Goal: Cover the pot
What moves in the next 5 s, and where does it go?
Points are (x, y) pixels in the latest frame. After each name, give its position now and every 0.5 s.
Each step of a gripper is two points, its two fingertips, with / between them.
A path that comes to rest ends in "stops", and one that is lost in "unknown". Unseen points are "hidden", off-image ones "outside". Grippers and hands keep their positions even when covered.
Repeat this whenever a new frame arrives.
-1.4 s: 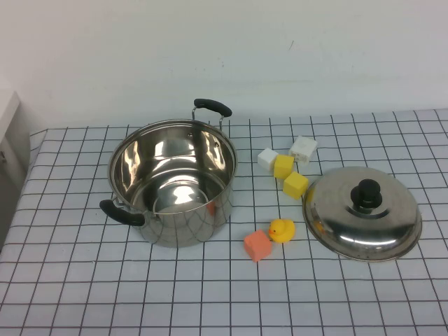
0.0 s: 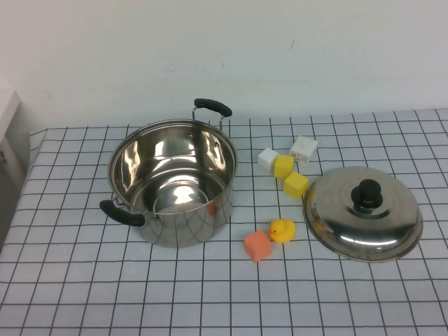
steel pot lid with black knob: (362, 213) (362, 213) (362, 213) (362, 213) (362, 213) (364, 213) (344, 154) (291, 126) (225, 144) (171, 160) (175, 160)
robot's right gripper: outside outside outside (386, 183)/(421, 179) (356, 182)/(385, 178) (360, 186)/(381, 185) (344, 135)/(361, 131) (241, 68)/(256, 52) (154, 100)/(168, 90) (148, 134)/(161, 123) (155, 133)/(169, 123)

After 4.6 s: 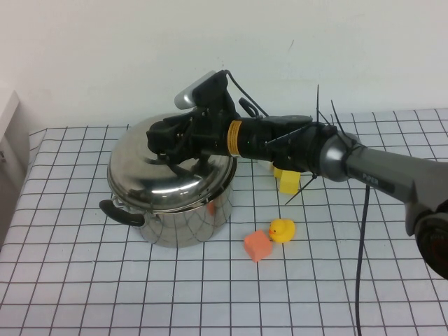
robot's right gripper: (149, 135)/(162, 124) (154, 133)/(168, 123) (152, 134)/(165, 124) (152, 134)/(165, 124) (152, 136)/(165, 126) (154, 118)/(171, 105) (185, 26)/(185, 26) (279, 50)/(279, 49) (389, 113)/(389, 113) outside outside

